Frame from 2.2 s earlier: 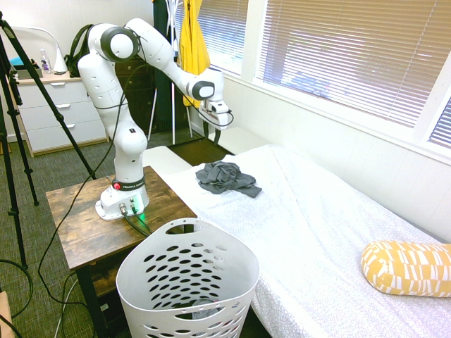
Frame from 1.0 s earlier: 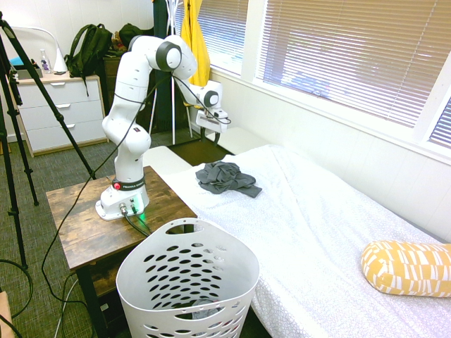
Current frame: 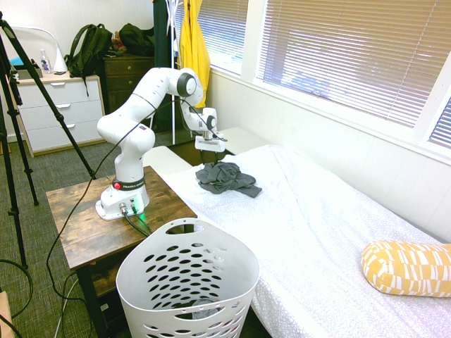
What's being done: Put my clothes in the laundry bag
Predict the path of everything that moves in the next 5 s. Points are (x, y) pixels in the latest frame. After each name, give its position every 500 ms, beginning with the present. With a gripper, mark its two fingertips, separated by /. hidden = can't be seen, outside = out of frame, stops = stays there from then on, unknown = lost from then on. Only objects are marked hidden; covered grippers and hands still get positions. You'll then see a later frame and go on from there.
dark grey garment: (225, 179) (225, 179) (225, 179) (225, 179) (225, 178) (225, 175) (234, 164) (237, 166) (217, 192) (204, 229) (210, 252)
gripper: (217, 165)/(207, 163) (219, 169)/(209, 167) (218, 170)/(211, 169) (217, 169)/(214, 169) (216, 168)/(216, 168) (220, 151)/(220, 151) (239, 113)/(239, 113) (242, 93)/(242, 93) (204, 134)/(203, 134) (173, 197)/(173, 197) (185, 250)/(185, 250)

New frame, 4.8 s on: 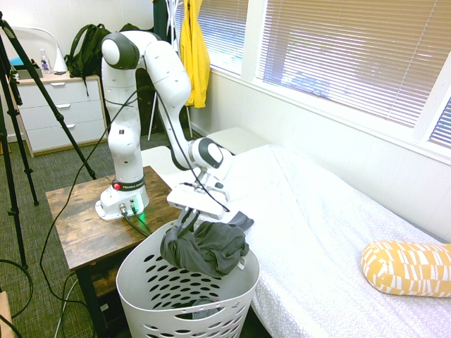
dark grey garment: (206, 246) (213, 260) (213, 272) (218, 269) stops
gripper: (180, 234)/(180, 234) (190, 269)/(190, 269) (196, 285)/(190, 283) (220, 257)/(206, 251) (236, 213)/(218, 209) (239, 220)/(223, 220) (237, 228)/(222, 231) (235, 235)/(220, 239) (234, 234)/(222, 238) (233, 234)/(227, 236) (233, 234)/(232, 234)

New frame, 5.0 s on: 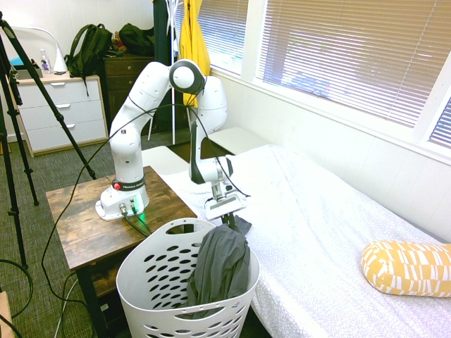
dark grey garment: (220, 267) (219, 265) (206, 256) (187, 242) (175, 266) (175, 271) (185, 278) (195, 288) (189, 305) (187, 310) (187, 310)
gripper: (233, 234)/(232, 234) (232, 224)/(232, 224) (231, 189)/(231, 189) (189, 176)/(189, 176) (178, 220)/(178, 220) (183, 232)/(177, 233) (194, 246)/(185, 244) (209, 253)/(206, 246) (223, 244)/(228, 237) (256, 187)/(257, 182) (245, 146)/(242, 142)

